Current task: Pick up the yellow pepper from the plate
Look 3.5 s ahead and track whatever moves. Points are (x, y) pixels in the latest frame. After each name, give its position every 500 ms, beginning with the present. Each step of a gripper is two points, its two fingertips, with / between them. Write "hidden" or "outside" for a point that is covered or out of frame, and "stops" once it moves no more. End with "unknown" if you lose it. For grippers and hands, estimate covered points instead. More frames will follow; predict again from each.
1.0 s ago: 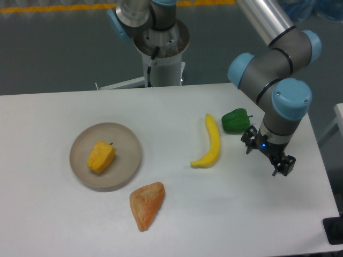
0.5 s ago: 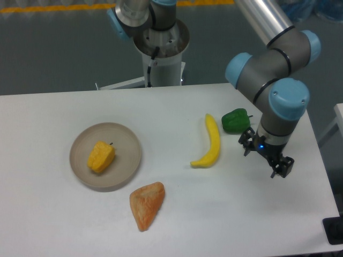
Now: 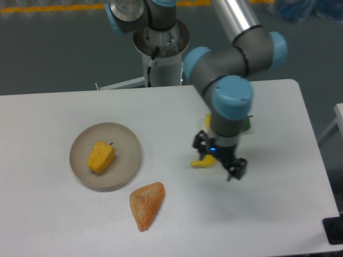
yellow bell pepper: (101, 157) (101, 157) (101, 157) (101, 157) (101, 159) (136, 164) (214, 150) (245, 149)
gripper: (230, 178)/(204, 159) (159, 160)/(137, 142) (123, 158)/(100, 143) (113, 158)/(90, 144) (103, 155)/(99, 153) (132, 160)/(132, 160) (223, 145)/(222, 145) (251, 144)/(250, 143)

